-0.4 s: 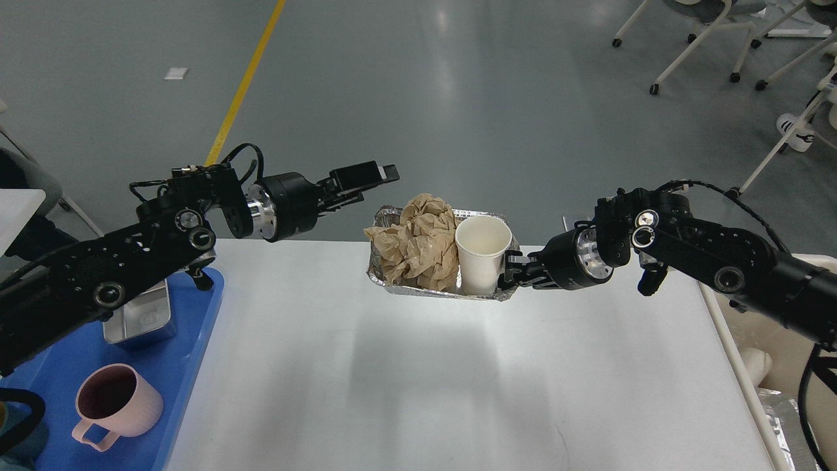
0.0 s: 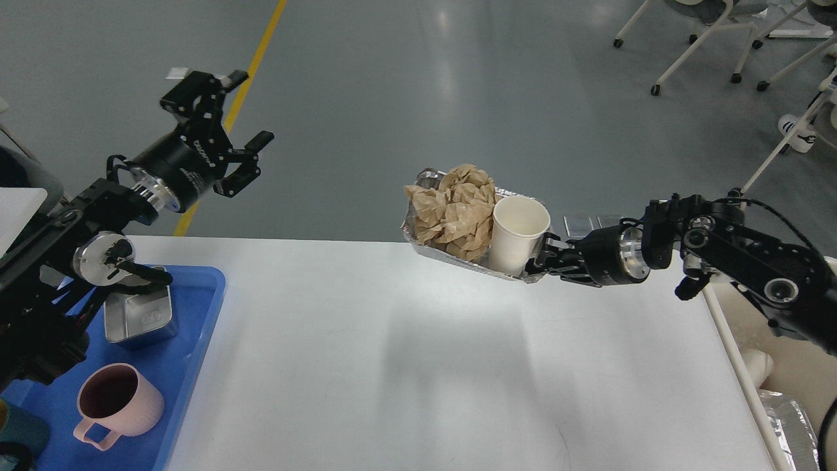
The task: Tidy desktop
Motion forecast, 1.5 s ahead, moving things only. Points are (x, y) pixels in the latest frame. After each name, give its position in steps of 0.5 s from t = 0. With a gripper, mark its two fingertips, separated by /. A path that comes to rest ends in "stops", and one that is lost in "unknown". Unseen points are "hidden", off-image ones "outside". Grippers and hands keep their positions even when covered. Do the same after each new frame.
aluminum foil tray: (473, 229) (664, 221) (804, 312) (785, 389)
crumpled brown paper: (452, 213) (667, 187) (800, 282) (776, 365)
white paper cup: (518, 233) (715, 232) hidden (787, 441)
robot's left gripper: (230, 71)/(260, 127) (150, 126)/(211, 156) (137, 163)/(200, 182) (128, 175)/(189, 195)
robot's right gripper: (530, 261)/(530, 261) (708, 281)/(708, 281) outside (783, 253)/(786, 305)

